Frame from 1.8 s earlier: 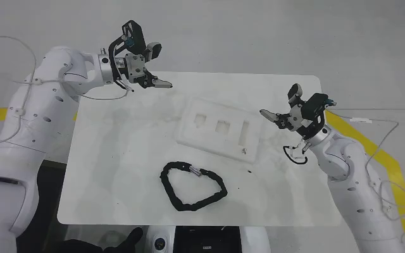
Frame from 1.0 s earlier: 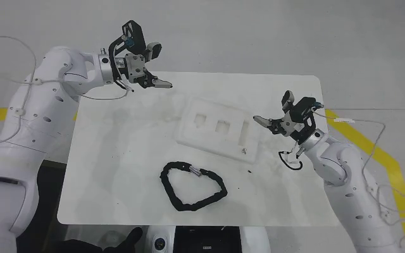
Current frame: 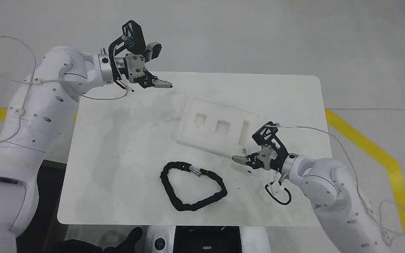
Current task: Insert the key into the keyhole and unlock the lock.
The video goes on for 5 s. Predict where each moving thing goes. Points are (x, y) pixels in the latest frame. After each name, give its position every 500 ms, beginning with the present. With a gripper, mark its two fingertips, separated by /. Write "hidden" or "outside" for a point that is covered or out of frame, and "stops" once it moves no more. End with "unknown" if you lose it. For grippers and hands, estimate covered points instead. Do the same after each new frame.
small metal key: (244, 151) (244, 151) (244, 151) (244, 151) (244, 151) (244, 151) hidden hidden (243, 141) (246, 139) (251, 131)
robot's right gripper: (231, 160)/(256, 137) (231, 160)/(256, 137) (228, 164)/(255, 141) (227, 161)/(253, 144) (234, 153)/(248, 146) (237, 152)/(245, 148) (244, 148)/(245, 147) (251, 142)/(252, 142) (246, 139)/(247, 138) (244, 142)/(245, 142) (257, 128)/(257, 127)

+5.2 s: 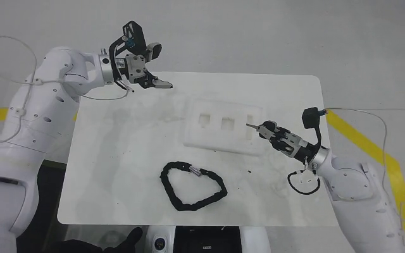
small metal key: (254, 127) (254, 127) (254, 127) (254, 127) (254, 127) (254, 127) (254, 127) (254, 127) (254, 127) (247, 133) (229, 149)
black chain lock: (193, 186) (193, 186) (193, 186) (193, 186) (193, 186) (193, 186) (193, 186) (193, 186) (193, 186) (195, 185) (198, 179)
robot's left gripper: (160, 47)/(172, 88) (187, 87)/(189, 129) (196, 113)/(189, 154) (197, 115)/(189, 156) (197, 129)/(188, 169) (197, 150)/(184, 189) (195, 155)/(180, 192) (199, 159)/(187, 186) (198, 164)/(193, 176) (202, 161)/(201, 164) (205, 152)/(205, 155)
robot's right gripper: (257, 127)/(258, 127) (257, 127)/(258, 127) (257, 127)/(258, 127) (257, 127)/(258, 127) (257, 127)/(258, 127) (257, 127)/(258, 127) (257, 127)/(258, 127) (257, 127)/(258, 127) (257, 127)/(258, 127) (251, 132)/(251, 132) (230, 151)/(230, 150)

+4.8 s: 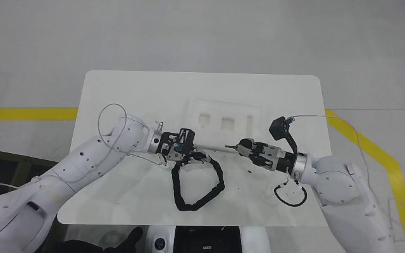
small metal key: (234, 147) (223, 152) (221, 152) (220, 151) (220, 151) (220, 151) (220, 151) (219, 150) (217, 148) stops
black chain lock: (197, 182) (199, 175) stops
robot's left gripper: (205, 157)/(205, 160) (205, 147)/(205, 150) stops
robot's right gripper: (235, 147)/(236, 146) (225, 152)/(225, 152) (222, 151)/(222, 150) (222, 151)/(222, 150) (222, 151)/(222, 150) (222, 151)/(222, 150) (222, 151)/(222, 150) (222, 150)/(222, 150) (220, 146)/(220, 146) (216, 146)/(217, 146) (216, 143)/(217, 143)

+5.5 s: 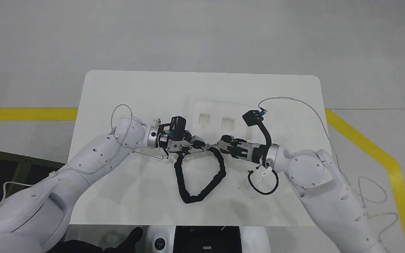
small metal key: (215, 145) (212, 146) (209, 147) (210, 147) (212, 146) (216, 142) (218, 137) (219, 142) (220, 146) stops
robot's left gripper: (205, 145)/(205, 148) (205, 145)/(205, 148) (205, 145)/(205, 148) (205, 145)/(205, 148) (206, 146)/(205, 149) (210, 146)/(209, 149) (209, 142)/(209, 145) (210, 150)/(210, 152) (210, 153)/(210, 155) stops
robot's right gripper: (217, 143)/(217, 143) (213, 145)/(213, 145) (208, 145)/(208, 145) (205, 144)/(211, 143) (213, 155)/(232, 136) (223, 179)/(231, 136) (225, 176)/(233, 132) (223, 164)/(227, 125) (220, 156)/(223, 133) (218, 151)/(219, 143) (216, 152)/(217, 144)

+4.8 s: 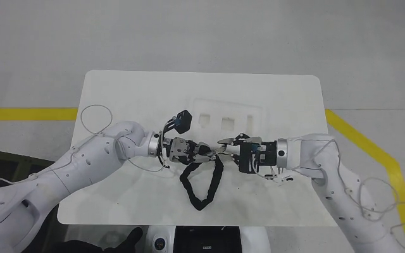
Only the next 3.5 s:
small metal key: (220, 149) (219, 148) (215, 147) (210, 137) (193, 122) (190, 115) (184, 109) (184, 109)
black chain lock: (202, 179) (202, 179) (202, 178) (199, 173) (188, 162) (186, 158) stops
robot's left gripper: (211, 154)/(211, 157) (212, 155)/(212, 157) (211, 153)/(211, 156) (205, 148)/(205, 151) (180, 125)/(180, 127) (182, 118)/(184, 129) (177, 77)/(184, 112) (158, 55)/(169, 93)
robot's right gripper: (216, 153)/(217, 145) (215, 146)/(215, 145) (211, 145)/(211, 144) (212, 148)/(217, 133) (226, 160)/(241, 122) (236, 148)/(256, 111) (252, 124)/(280, 91) (265, 113)/(297, 81)

